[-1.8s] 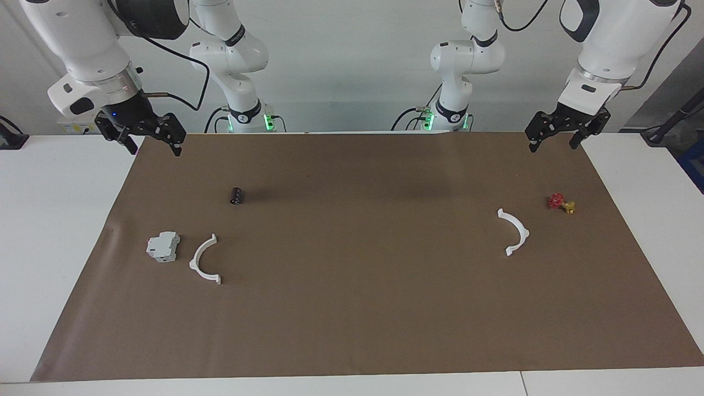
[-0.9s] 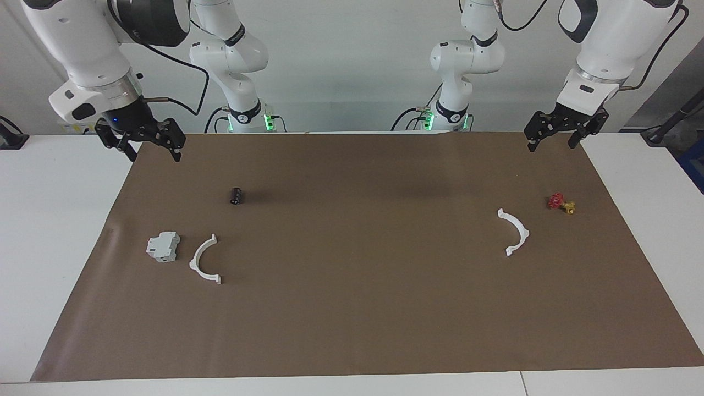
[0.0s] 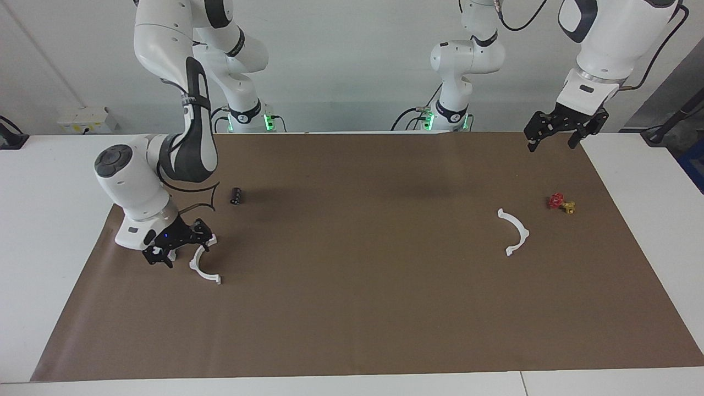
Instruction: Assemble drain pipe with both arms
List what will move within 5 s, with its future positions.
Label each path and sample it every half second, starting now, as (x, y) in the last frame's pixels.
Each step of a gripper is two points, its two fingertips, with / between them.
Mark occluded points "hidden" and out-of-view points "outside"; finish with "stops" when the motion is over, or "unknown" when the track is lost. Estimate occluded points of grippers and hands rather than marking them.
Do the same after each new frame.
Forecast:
white half-ring pipe clamp: (204, 260) (204, 260) (204, 259) (207, 256) (241, 249) (311, 234) (350, 232) (360, 230) stops
robot's right gripper: (171, 265)/(205, 250) (174, 273)/(205, 257) (183, 270)/(202, 260) (195, 267)/(202, 264) (227, 252)/(234, 251) (301, 233)/(309, 232) (339, 233)/(346, 233) (346, 233)/(353, 232) stops

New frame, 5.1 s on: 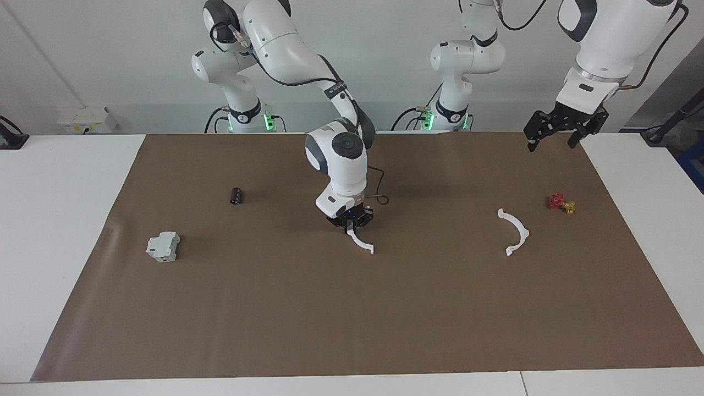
robot's left gripper: (536, 147)/(573, 143) (535, 147)/(573, 143) (535, 147)/(573, 143) (536, 146)/(573, 142) (535, 146)/(573, 142) (535, 146)/(573, 142) (535, 146)/(573, 142) (533, 163)/(569, 159) (532, 186)/(566, 183) (533, 207)/(562, 200) (525, 214)/(547, 202)
robot's right gripper: (347, 232)/(353, 232) (347, 232)/(354, 232) (340, 231)/(360, 232) (299, 223)/(332, 226) (203, 205)/(238, 210) (158, 177)/(194, 181) (145, 153)/(184, 152) (145, 151)/(185, 150) stops

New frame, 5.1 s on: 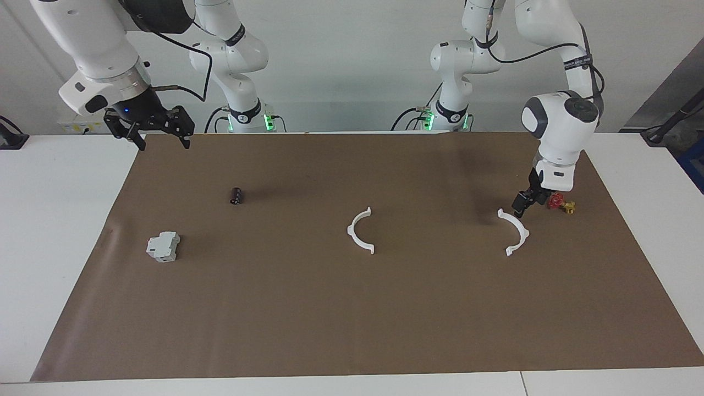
white half-ring pipe clamp: (515, 231) (515, 231) (515, 231) (515, 231) (514, 231) (511, 232) (499, 231) (466, 229) (441, 228) (421, 231) (401, 233)
robot's left gripper: (522, 215)/(543, 203) (513, 224)/(532, 211) (513, 226)/(530, 215) (511, 228)/(527, 218) (513, 228)/(522, 222) (515, 226)/(517, 225) (503, 225)/(504, 224) (468, 223)/(469, 222) (441, 218)/(442, 217) (424, 219)/(425, 218) (401, 227)/(403, 226)

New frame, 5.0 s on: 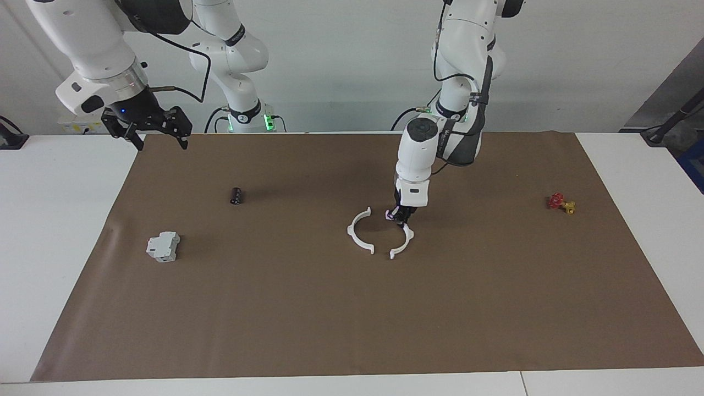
white half-ring pipe clamp: (401, 233) (397, 232) (388, 228) stops
robot's left gripper: (402, 227)/(403, 226) (398, 226)/(399, 225) (387, 221)/(388, 220) stops

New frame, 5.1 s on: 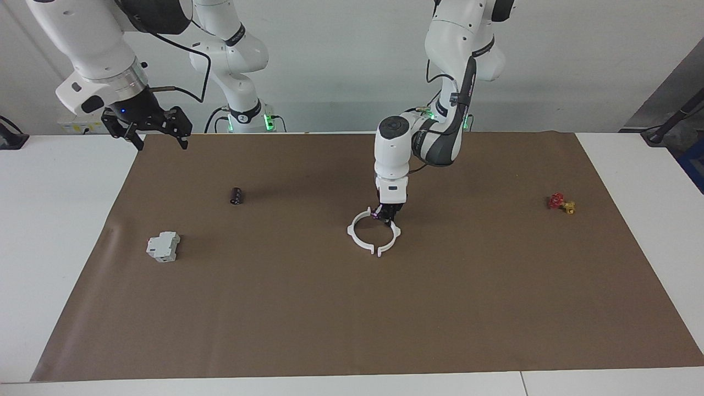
robot's left gripper: (388, 225)/(390, 224) (389, 226)/(390, 224) (389, 226)/(390, 224) (389, 226)/(390, 224) (389, 226)/(390, 225) (389, 226)/(391, 225) (389, 226)/(391, 225) (386, 229)/(394, 222) (380, 231)/(400, 215) stops

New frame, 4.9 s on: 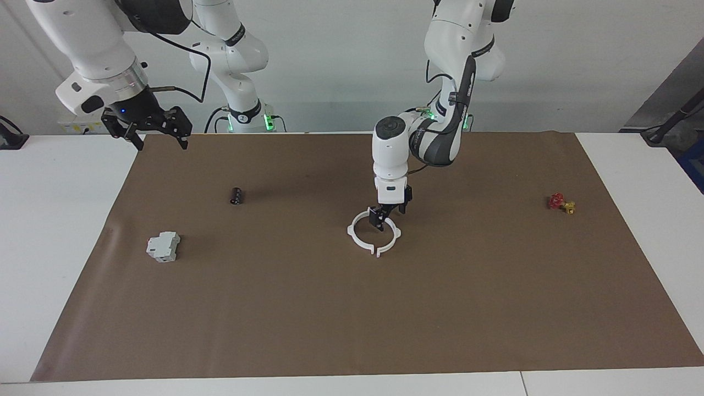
robot's left gripper: (381, 230)/(401, 214) (399, 221)/(419, 204) (437, 210)/(459, 190) (495, 184)/(522, 167) (527, 169)/(560, 156) (547, 164)/(582, 157) (545, 165)/(579, 161) (531, 167)/(564, 161) (532, 167)/(566, 161) (528, 168)/(562, 163) (523, 168)/(557, 163)

